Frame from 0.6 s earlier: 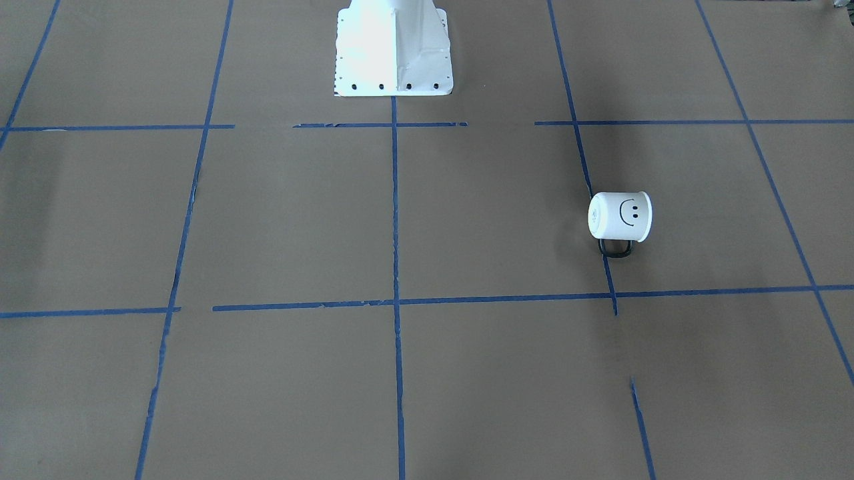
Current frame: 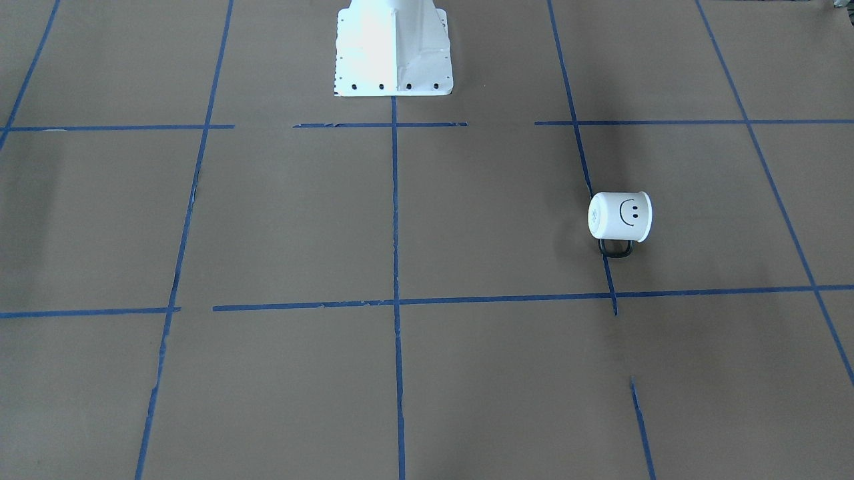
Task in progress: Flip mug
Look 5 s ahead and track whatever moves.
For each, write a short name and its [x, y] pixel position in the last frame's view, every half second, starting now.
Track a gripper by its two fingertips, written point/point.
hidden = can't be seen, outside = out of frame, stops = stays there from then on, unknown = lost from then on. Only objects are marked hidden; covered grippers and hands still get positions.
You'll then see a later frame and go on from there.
white smiley mug: [621, 219] [621, 219] [621, 219] [621, 219] [620, 219] [620, 219] [619, 219] [611, 219] [589, 221] [568, 222] [523, 224]
robot's left gripper: outside outside outside/[847, 192] [805, 227]/[770, 228] [721, 231]/[696, 221] [667, 222]/[649, 203] [638, 221]/[623, 200] [615, 219]/[605, 200] [594, 213]/[593, 210] [557, 207]/[556, 206] [510, 232]/[510, 232]

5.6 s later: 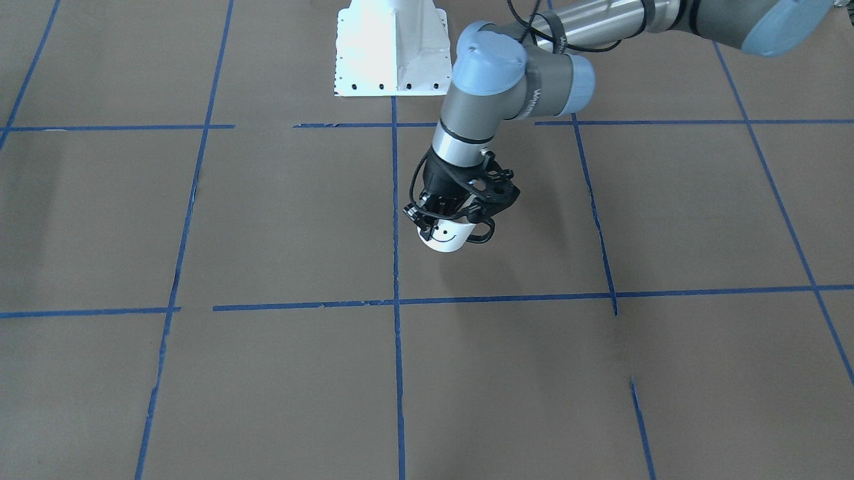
white smiley mug: [448, 227] [431, 225] [413, 223] [404, 223] stops
robot's left gripper: [429, 237]/[428, 238] [387, 241]/[385, 241] [389, 238]/[381, 241] [410, 197]/[367, 210] [505, 185]/[454, 190] [691, 200]/[634, 195] outside outside outside outside outside

